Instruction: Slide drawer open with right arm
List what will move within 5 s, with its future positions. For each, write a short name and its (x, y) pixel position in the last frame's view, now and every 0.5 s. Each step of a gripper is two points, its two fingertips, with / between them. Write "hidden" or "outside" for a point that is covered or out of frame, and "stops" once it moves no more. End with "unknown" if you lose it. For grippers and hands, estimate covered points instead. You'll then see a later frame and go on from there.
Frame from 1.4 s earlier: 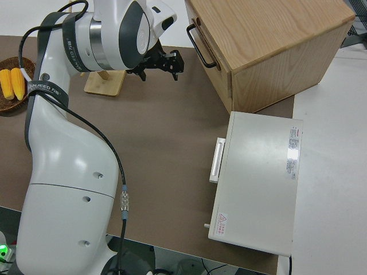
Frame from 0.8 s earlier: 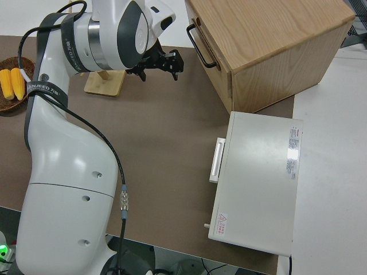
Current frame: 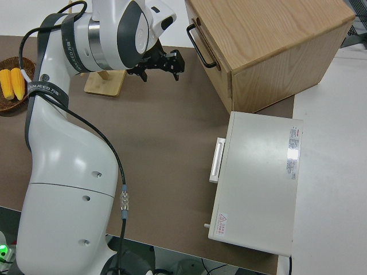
black two-finger gripper: (177, 80)/(145, 81) (175, 75)/(147, 81) (172, 70)/(148, 80) (170, 63)/(151, 78) (169, 50)/(159, 70) (170, 39)/(169, 63) (178, 31)/(181, 56) (189, 27)/(193, 51) (195, 28)/(198, 47) (197, 32)/(199, 42) (193, 37)/(194, 41)

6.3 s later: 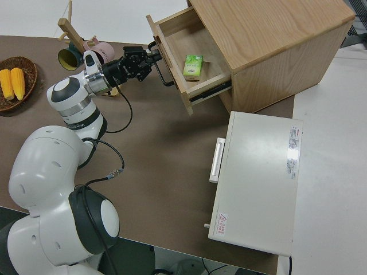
wooden drawer with black handle: (206, 52) (193, 58) (180, 64) (174, 66) stops
small green carton: (193, 68) (179, 74) (165, 80) (159, 84) (158, 85) stops
black two-finger gripper: (159, 53)/(161, 57) (145, 59)/(147, 64) (131, 66)/(133, 70) (123, 67)/(126, 74) (118, 64)/(124, 77) (113, 62)/(122, 80) (104, 65)/(113, 84) (93, 69)/(100, 88) (93, 74)/(94, 90) (102, 78)/(94, 90) (111, 83)/(93, 90)

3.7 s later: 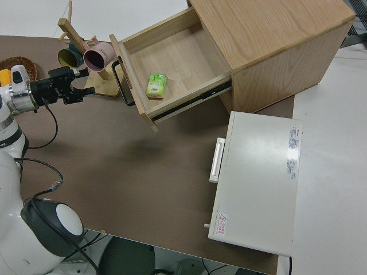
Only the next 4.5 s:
black two-finger gripper: (88, 72)/(95, 90) (97, 76)/(94, 90) (106, 80)/(93, 90) (118, 84)/(96, 90) (139, 88)/(113, 90) (160, 91)/(129, 90) (171, 92)/(138, 90) (173, 92)/(140, 91) (176, 92)/(142, 91) (178, 95)/(144, 95)

